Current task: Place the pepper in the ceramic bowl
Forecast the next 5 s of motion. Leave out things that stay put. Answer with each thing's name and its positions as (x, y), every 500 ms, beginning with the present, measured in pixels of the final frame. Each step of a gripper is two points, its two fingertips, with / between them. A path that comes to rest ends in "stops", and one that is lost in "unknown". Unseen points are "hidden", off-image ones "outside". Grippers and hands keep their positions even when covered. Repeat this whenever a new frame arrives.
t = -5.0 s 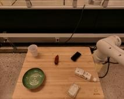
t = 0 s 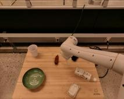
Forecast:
robot's right gripper: (68, 65)/(60, 55) (66, 65)/(57, 56) (65, 64)/(56, 57) (64, 64)/(54, 57) (63, 63)/(53, 57) (63, 63)/(52, 58) (63, 63)/(53, 59) (63, 64)/(53, 59) (63, 64)/(53, 60) stops

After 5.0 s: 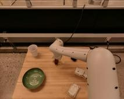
dark red pepper: (57, 60) (55, 61) (54, 62) (52, 63) (51, 64) (50, 65) (48, 66) (47, 67) (46, 68) (44, 69) (43, 70)
robot's right gripper: (63, 64)/(52, 60) (63, 65)/(52, 61) (62, 65)/(52, 61) (61, 65)/(53, 62) (58, 64)/(55, 63) (55, 63)/(54, 63) (53, 65)/(52, 65) (50, 67)/(49, 67) (47, 71)/(46, 71) (45, 72)/(44, 72) (44, 73)/(43, 73)

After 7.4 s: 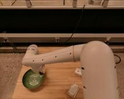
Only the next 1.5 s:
dark red pepper: (40, 71) (38, 73) (34, 75) (33, 79)
robot's right gripper: (42, 74)/(40, 74) (40, 76)/(37, 77) (41, 77)/(29, 80) (40, 78)/(25, 83)

